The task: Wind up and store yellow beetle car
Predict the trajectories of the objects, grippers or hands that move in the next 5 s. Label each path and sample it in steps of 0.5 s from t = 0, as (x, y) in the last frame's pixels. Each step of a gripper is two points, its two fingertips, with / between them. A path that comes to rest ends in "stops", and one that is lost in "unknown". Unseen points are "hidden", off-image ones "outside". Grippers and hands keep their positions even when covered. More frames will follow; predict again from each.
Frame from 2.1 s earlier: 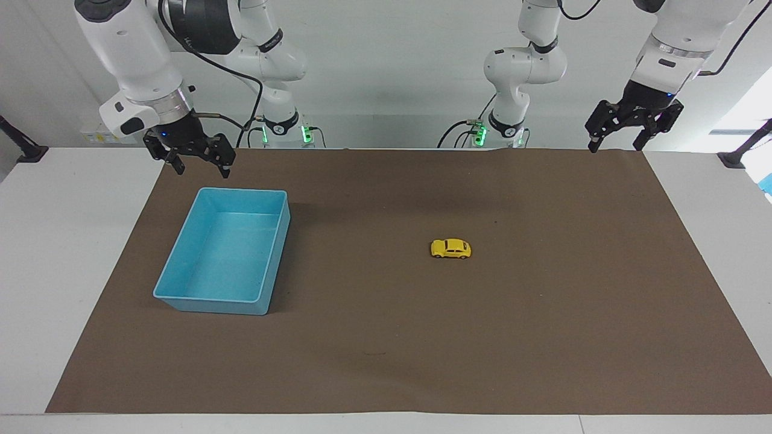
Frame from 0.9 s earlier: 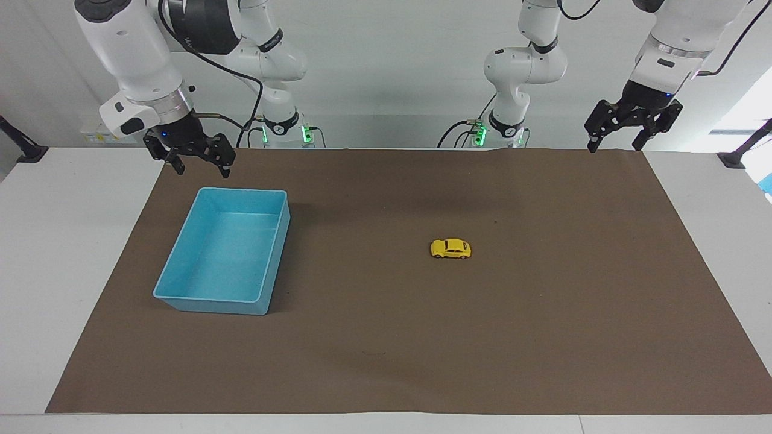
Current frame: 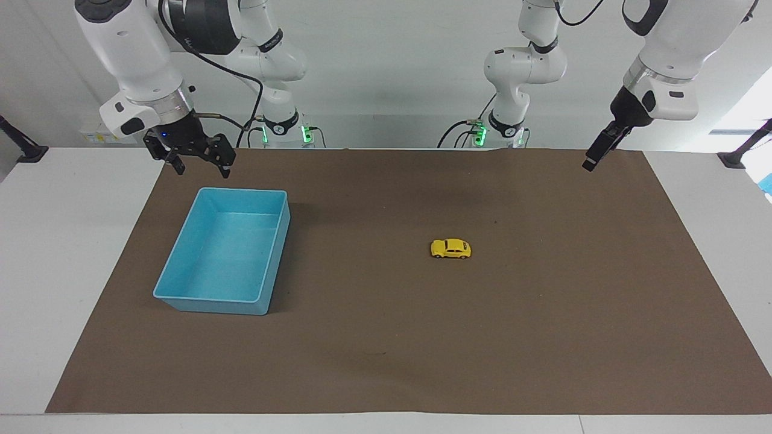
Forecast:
yellow beetle toy car: (451, 248) (451, 248) (451, 248) (451, 248) (451, 248) (451, 248) (451, 248) (450, 251) (448, 253) (454, 253) (479, 254)
robot's left gripper: (590, 166)/(612, 147) (594, 189)/(591, 160) (591, 211)/(576, 180) (532, 242)/(522, 212) (476, 258)/(471, 230) (463, 262)/(459, 235) (450, 259)/(448, 235) (450, 257)/(448, 244) (448, 260)/(445, 248) (453, 261)/(450, 249) (480, 262)/(475, 249)

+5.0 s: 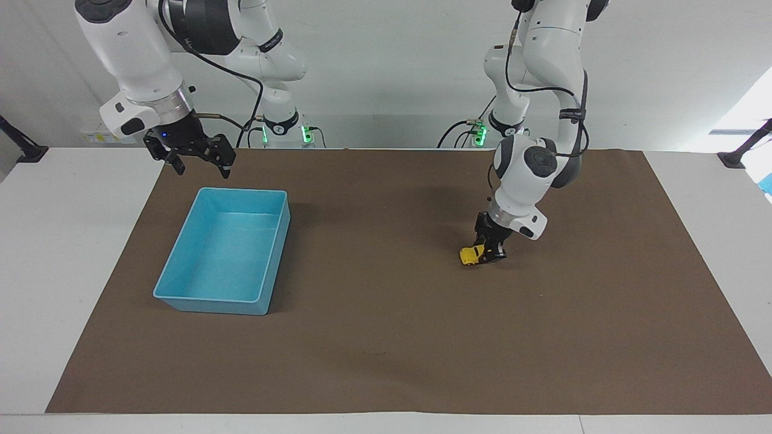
yellow beetle toy car: (480, 254) (498, 254) (502, 254) (428, 262) (323, 274) (298, 277) stops
robot's left gripper: (482, 262)/(477, 249) (505, 262)/(499, 249) (510, 268)/(501, 248) (521, 273)/(507, 243) (525, 274)/(510, 244) (530, 276)/(513, 246) (558, 277)/(536, 248) (578, 258)/(569, 229) (593, 249)/(603, 225) (592, 226)/(624, 216) (601, 188)/(639, 184)
robot's right gripper: (183, 171)/(225, 175) (183, 171)/(225, 175) (183, 171)/(225, 175) (183, 171)/(225, 175) (183, 171)/(225, 175) (181, 171)/(223, 175) (188, 179)/(228, 185) (221, 192)/(258, 201) (262, 195)/(293, 209) (299, 211)/(319, 233) (299, 240)/(307, 267)

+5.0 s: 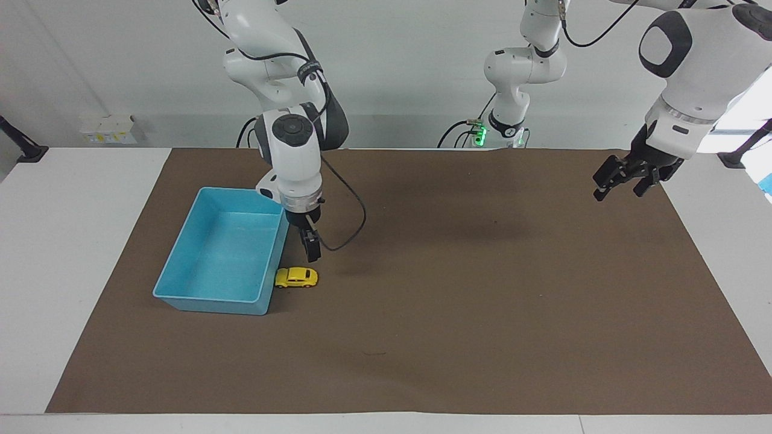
yellow beetle toy car: (297, 277) (297, 277) (297, 277) (297, 277) (311, 274) (292, 258) (247, 247) (211, 249) (207, 247) (227, 239) (235, 234)
robot's left gripper: (601, 191)/(638, 187) (599, 158)/(639, 158) (595, 147)/(635, 147) (596, 140)/(637, 141) stops
robot's right gripper: (300, 237)/(309, 264) (296, 251)/(300, 280) (295, 261)/(297, 289) (295, 272)/(296, 285) (312, 264)/(313, 278) (295, 239)/(299, 253) (241, 239)/(248, 253) (199, 240)/(209, 252) (197, 240)/(209, 250) (226, 230)/(239, 235) (223, 226)/(239, 225)

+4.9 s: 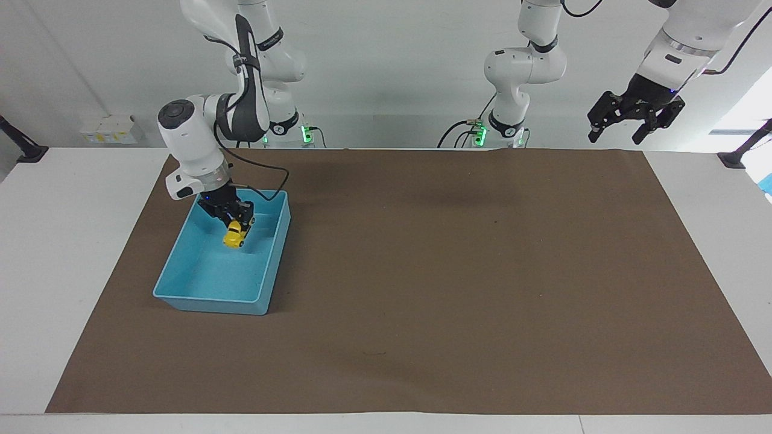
robot's right gripper: (226, 224)/(241, 224) (219, 232)/(235, 230) (212, 237)/(239, 232) (192, 227)/(227, 223) (192, 200)/(229, 206) (187, 161)/(226, 168) (188, 150)/(227, 157) stops

